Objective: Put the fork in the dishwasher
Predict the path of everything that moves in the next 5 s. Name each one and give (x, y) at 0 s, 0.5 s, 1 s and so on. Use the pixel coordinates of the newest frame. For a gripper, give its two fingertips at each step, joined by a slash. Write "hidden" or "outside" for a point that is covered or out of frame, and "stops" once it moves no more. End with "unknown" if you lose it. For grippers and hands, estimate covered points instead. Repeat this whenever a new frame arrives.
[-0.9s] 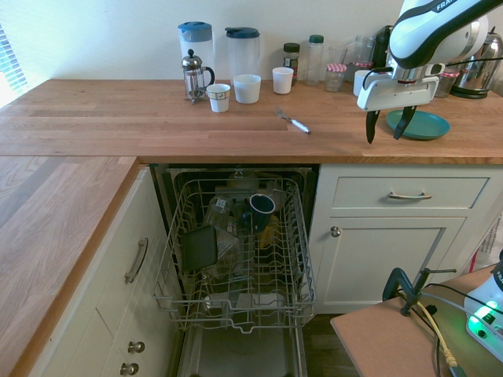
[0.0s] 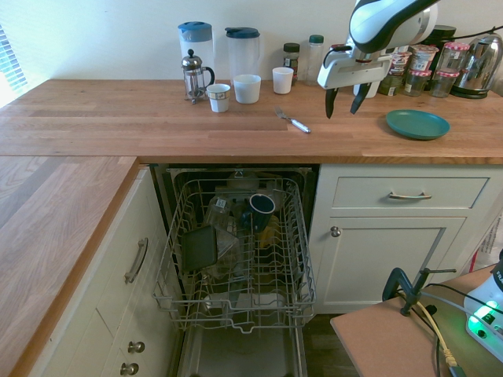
fork with white handle: (293, 121) (293, 121) (293, 121) (293, 121) (293, 121) (293, 121) (293, 121) (294, 121) (296, 113) (296, 108) (290, 120)
robot gripper: (329, 119)/(352, 114) (302, 115)/(324, 108) (289, 119)/(309, 110) (286, 122)/(305, 114) (284, 125)/(303, 117) (286, 126)/(302, 119) (288, 125)/(297, 121) (292, 124)/(297, 121) (294, 116)/(299, 115) (294, 111)/(299, 111) (288, 122)/(293, 122)

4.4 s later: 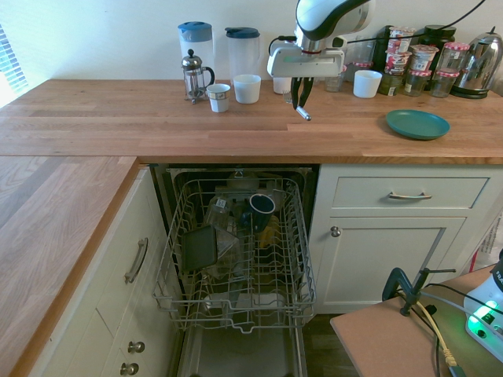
fork with white handle: (297, 106) (291, 118) (286, 129) (279, 143) (263, 190) (262, 226) (266, 249) (269, 258) (271, 265) (265, 271) (259, 277)
robot gripper: (296, 109)/(300, 108) (290, 120)/(295, 119) (284, 131)/(289, 130) (277, 144)/(283, 144) (259, 192)/(266, 191) (259, 227)/(266, 226) (262, 249)/(269, 248) (264, 258)/(272, 257) (265, 262)/(278, 261) (259, 254)/(283, 253) (253, 246)/(288, 244)

